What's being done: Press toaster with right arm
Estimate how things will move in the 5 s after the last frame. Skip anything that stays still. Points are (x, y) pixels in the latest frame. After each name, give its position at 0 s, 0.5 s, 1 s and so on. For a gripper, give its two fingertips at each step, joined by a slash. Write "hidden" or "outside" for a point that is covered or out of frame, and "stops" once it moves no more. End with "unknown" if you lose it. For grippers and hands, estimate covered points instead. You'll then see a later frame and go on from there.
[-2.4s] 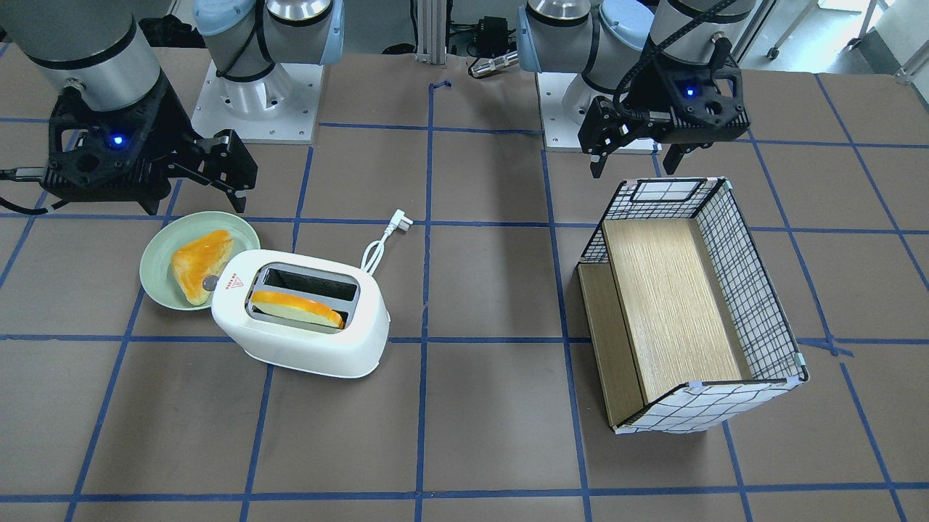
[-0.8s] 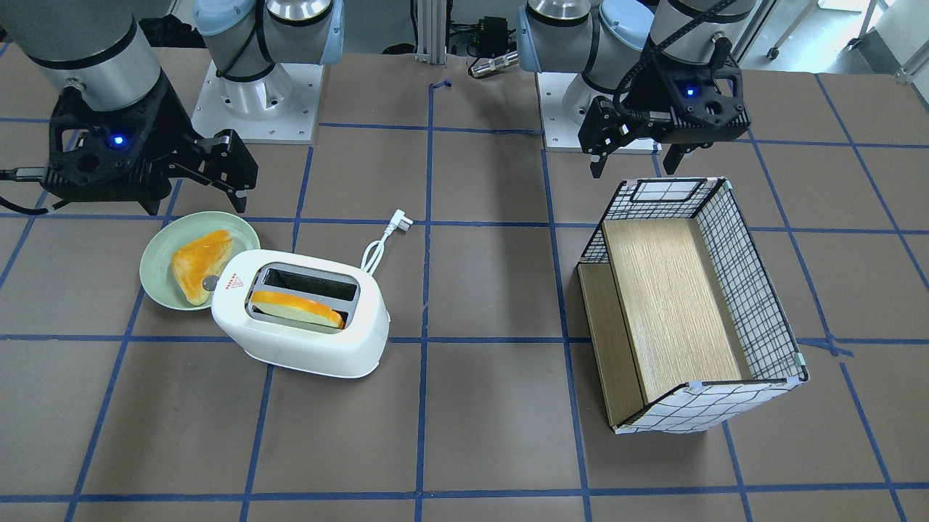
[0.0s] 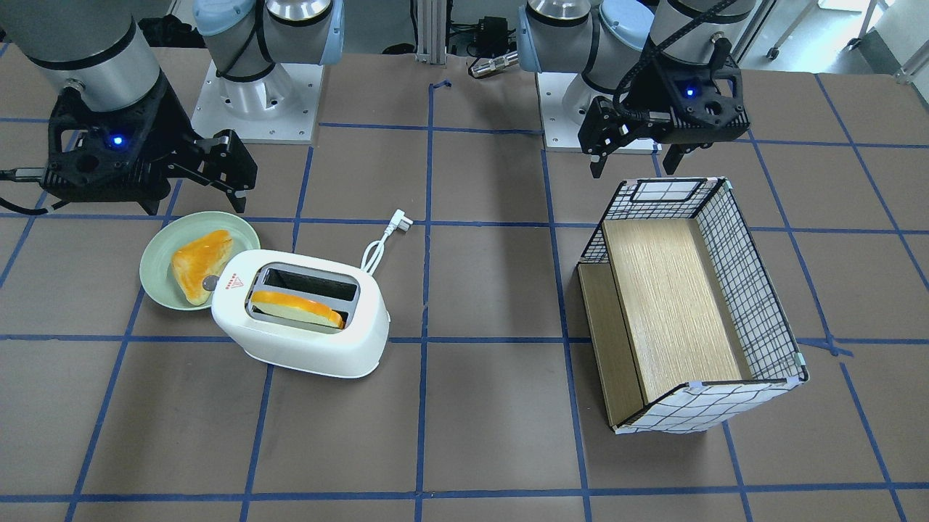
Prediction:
robot's right gripper: (239, 207)/(159, 209) (239, 207)/(159, 209) (237, 208)/(157, 210) (167, 223)/(107, 229) (164, 255)/(164, 255) (175, 266)/(175, 266) (177, 269)/(177, 269) (191, 276)/(191, 276) (200, 284)/(200, 284) (203, 286)/(203, 286) (212, 280)/(212, 280)

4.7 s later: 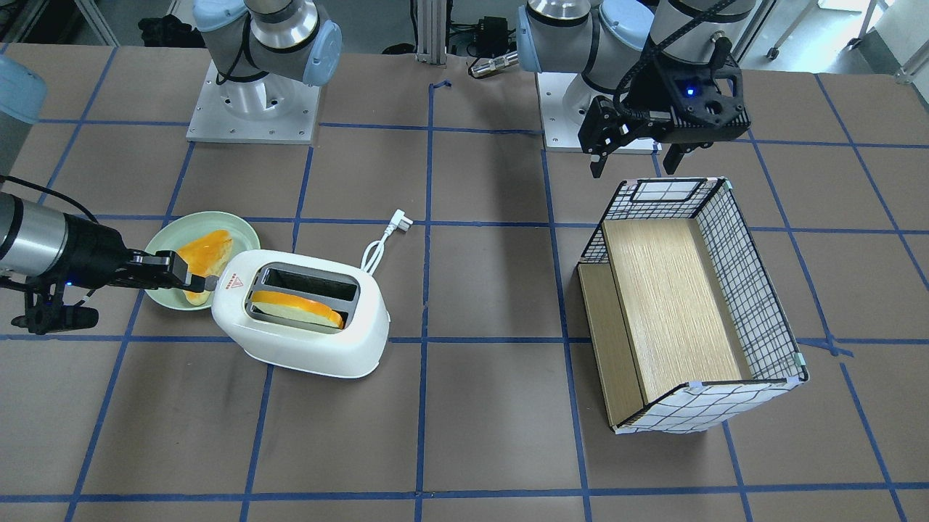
robot's right gripper: (209, 284)/(209, 284) (213, 280)/(213, 280) (216, 280)/(216, 280) (219, 282)/(219, 282) (223, 284)/(223, 284) (222, 292)/(222, 292) (222, 297)/(222, 297) (200, 284)/(200, 284) (129, 243)/(124, 242) (80, 216)/(28, 207) (166, 222)/(89, 208)

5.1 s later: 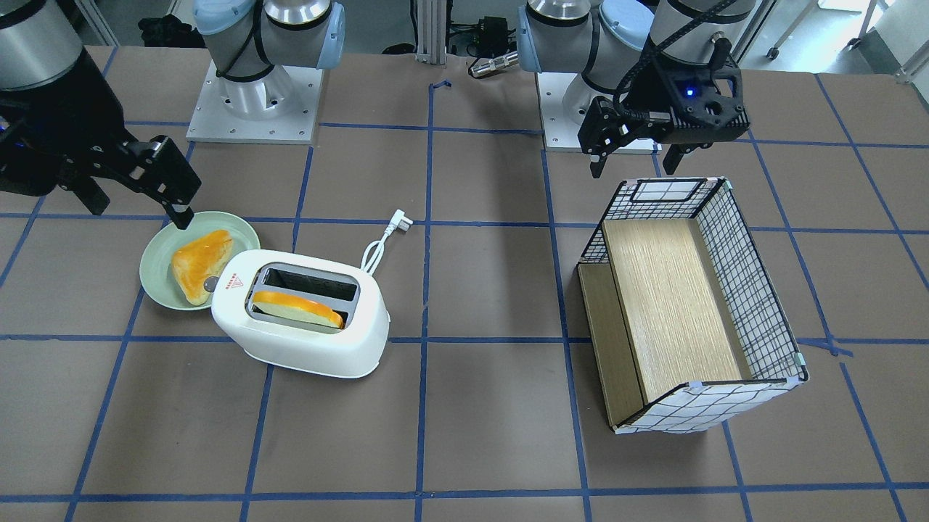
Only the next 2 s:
robot's right gripper: (185, 223)/(107, 211) (215, 222)/(132, 218) (220, 223)/(138, 220) (232, 224)/(152, 218) (232, 225)/(152, 221)

